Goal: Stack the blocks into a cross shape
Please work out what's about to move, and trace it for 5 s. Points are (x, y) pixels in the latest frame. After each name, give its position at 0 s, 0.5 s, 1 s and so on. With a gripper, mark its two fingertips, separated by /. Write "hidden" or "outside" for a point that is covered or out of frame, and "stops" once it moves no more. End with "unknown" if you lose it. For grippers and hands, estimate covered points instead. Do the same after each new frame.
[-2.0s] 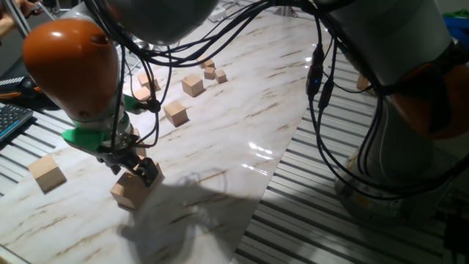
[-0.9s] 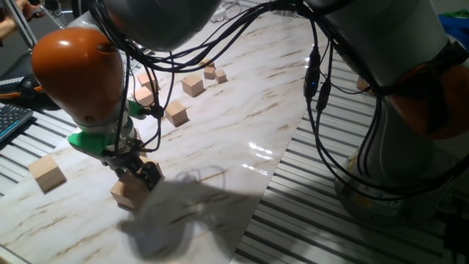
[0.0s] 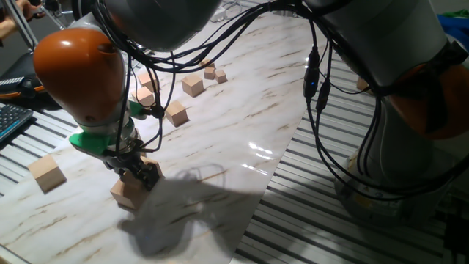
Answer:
large wooden cube: (129, 191) (130, 192) (130, 192) (124, 182) (122, 160) (130, 145) (130, 145) (130, 145) (127, 144) (119, 140) (116, 138)
large wooden cube: (146, 175) (146, 175) (146, 175) (142, 164) (140, 143) (147, 128) (147, 128) (146, 128) (143, 127) (136, 124) (132, 123)
gripper: (126, 176)/(148, 185) (127, 177)/(146, 185) (127, 177)/(146, 184) (125, 169)/(144, 177) (121, 150)/(140, 157) (128, 131)/(148, 138) (128, 132)/(148, 138) (128, 132)/(148, 138) (125, 130)/(144, 137) (116, 127)/(135, 134) (114, 126)/(132, 134)

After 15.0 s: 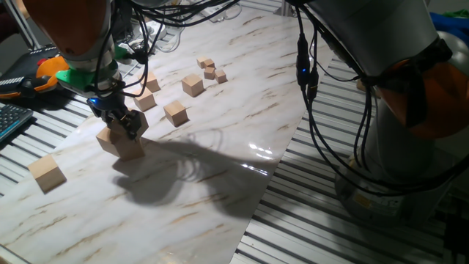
gripper: (114, 127)/(131, 134) (114, 127)/(131, 134) (114, 127)/(131, 134) (114, 127)/(131, 134) (114, 127)/(131, 134) (114, 127)/(131, 134) (113, 126)/(132, 135) (112, 126)/(133, 134) (109, 123)/(133, 133) (104, 116)/(131, 127) (97, 112)/(121, 120)

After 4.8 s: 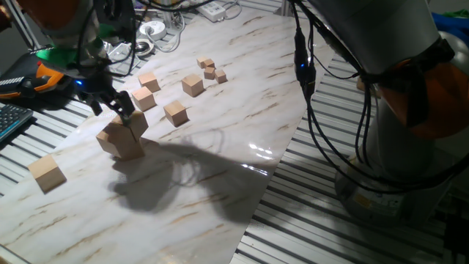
large wooden cube: (47, 174) (48, 175) (48, 175) (58, 177) (105, 182) (143, 186) stops
gripper: (99, 111)/(126, 121) (96, 114)/(114, 119) (101, 115)/(108, 116) (99, 118)/(99, 118) (104, 115)/(104, 115) (106, 118)/(106, 118) (103, 130)/(103, 130) (106, 139)/(106, 139) (111, 144)/(111, 144) (122, 150)/(122, 150) (128, 160)/(130, 160)

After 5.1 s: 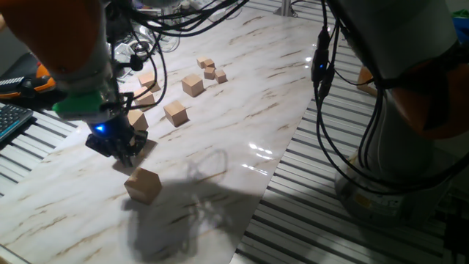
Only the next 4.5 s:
gripper: (126, 161)/(131, 161) (122, 160)/(139, 162) (119, 159)/(147, 168) (120, 164)/(150, 175) (125, 164)/(154, 176) (128, 168)/(156, 180) (128, 169)/(156, 182) (125, 172)/(153, 186) (127, 172)/(155, 185) (131, 176)/(152, 186)

